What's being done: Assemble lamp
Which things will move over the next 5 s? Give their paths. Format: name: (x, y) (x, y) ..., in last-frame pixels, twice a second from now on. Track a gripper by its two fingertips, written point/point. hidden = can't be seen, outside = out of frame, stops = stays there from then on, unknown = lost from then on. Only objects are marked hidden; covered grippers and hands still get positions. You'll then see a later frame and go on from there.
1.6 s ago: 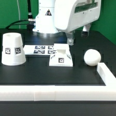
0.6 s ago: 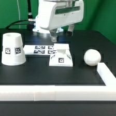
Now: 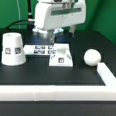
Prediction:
white lamp base: (61, 56) (61, 56) (61, 56) (61, 56) (61, 56) (61, 56) (61, 57) (66, 60) (76, 70) (84, 76) (91, 79)
gripper: (55, 41)/(68, 38) (50, 43)/(67, 41) (51, 43)/(70, 42) (51, 45)/(70, 45) (50, 48)/(69, 47) (54, 49)/(69, 48) (54, 49)/(68, 48) (55, 51)/(70, 50) (63, 58)/(79, 56) (74, 67)/(92, 65) (82, 70)/(101, 68)

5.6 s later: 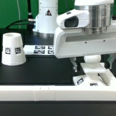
white light bulb: (92, 57) (92, 57) (92, 57) (92, 57) (92, 57) (92, 57) (92, 57) (92, 57) (92, 57) (92, 57) (91, 53)
gripper: (80, 70)/(104, 68) (76, 58)/(100, 56) (81, 47)/(102, 46) (80, 47)/(101, 46) (82, 48)/(102, 46) (82, 49)/(102, 48) (81, 52)/(100, 51) (82, 55)/(101, 54) (82, 60)/(101, 59) (83, 60)/(98, 59) (82, 58)/(98, 56)

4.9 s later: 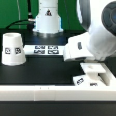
white light bulb: (91, 56) (92, 41) (91, 39) (90, 38) (89, 34) (90, 32) (93, 34) (95, 37) (96, 43) (96, 47) (96, 48)
gripper: (83, 60)/(98, 59) (82, 46)/(98, 42) (82, 47)/(99, 43) (82, 41)/(100, 37) (80, 38)/(98, 35) (78, 29)/(97, 28) (85, 32)/(102, 32) (87, 35)/(104, 35) (88, 43)/(104, 42) (89, 47)/(105, 46) (88, 47)/(104, 47)

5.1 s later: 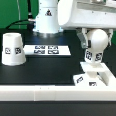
white lamp base: (92, 79) (92, 79) (92, 79) (92, 79) (92, 79) (92, 79) (92, 79) (93, 79) (94, 80) stops
gripper: (88, 47)/(104, 47) (87, 46)/(106, 46) (87, 32)/(106, 32) (87, 36)/(106, 34) (88, 42)/(107, 38) (83, 44)/(102, 40) (85, 43)/(101, 40) (84, 43)/(105, 41) (83, 41)/(106, 43) (85, 40)/(104, 44) (83, 40)/(106, 45)

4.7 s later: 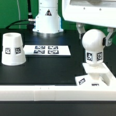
white light bulb: (94, 48) (96, 48) (97, 47) (97, 47) (97, 47) (97, 47) (96, 48) (96, 48) (97, 48) stops
gripper: (85, 40)/(104, 44) (83, 40)/(109, 44) (83, 43)/(111, 43) (85, 44)/(109, 42) (92, 46)/(107, 41) (96, 47)/(102, 42) (99, 48)/(97, 42) (98, 48)/(97, 43) (94, 48)/(103, 44) (90, 48)/(107, 45) (88, 47)/(109, 46)

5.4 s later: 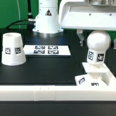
white light bulb: (98, 49) (97, 49) (97, 49) (97, 50) (97, 50) (97, 50) (97, 50) (97, 50) (96, 50) (96, 50) (95, 50)
gripper: (87, 46)/(110, 47) (87, 46)/(107, 49) (86, 45)/(107, 49) (85, 46)/(113, 48) (85, 47)/(112, 46) (87, 49)/(107, 46) (90, 50)/(103, 44) (96, 50)/(99, 43) (102, 51)/(97, 43) (101, 51)/(93, 44) (97, 51)/(93, 44)

